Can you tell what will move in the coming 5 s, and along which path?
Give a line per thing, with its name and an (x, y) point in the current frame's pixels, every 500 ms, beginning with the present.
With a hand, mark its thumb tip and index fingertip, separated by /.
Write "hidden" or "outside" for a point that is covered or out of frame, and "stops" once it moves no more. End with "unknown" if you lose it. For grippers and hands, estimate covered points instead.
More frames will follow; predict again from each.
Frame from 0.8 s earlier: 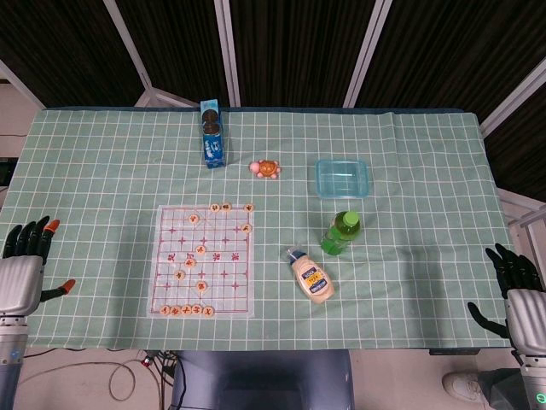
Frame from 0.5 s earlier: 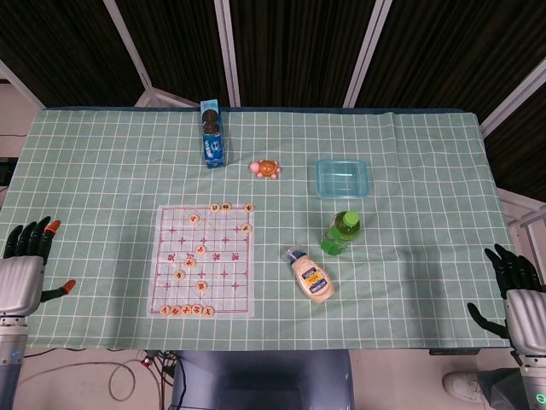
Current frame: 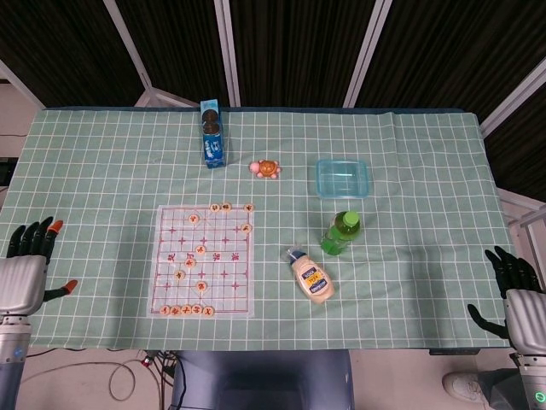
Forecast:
left robot hand: (77, 281)/(62, 221) (84, 273)/(74, 214) (129, 239)/(130, 201) (165, 222)/(170, 199) (183, 224)/(186, 204) (189, 226)/(192, 208) (192, 225)/(195, 209) (194, 226)/(197, 211) (195, 224)/(197, 213) (194, 220)/(196, 211) (194, 216)/(196, 206)

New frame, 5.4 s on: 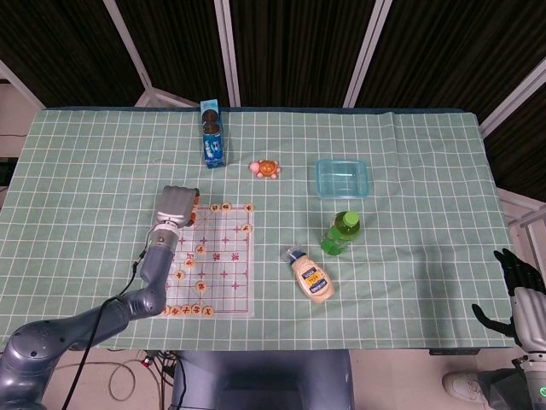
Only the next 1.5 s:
left robot hand: (194, 214)/(196, 204) (195, 213)/(198, 203) (197, 213)/(200, 200) (195, 213)/(200, 190)

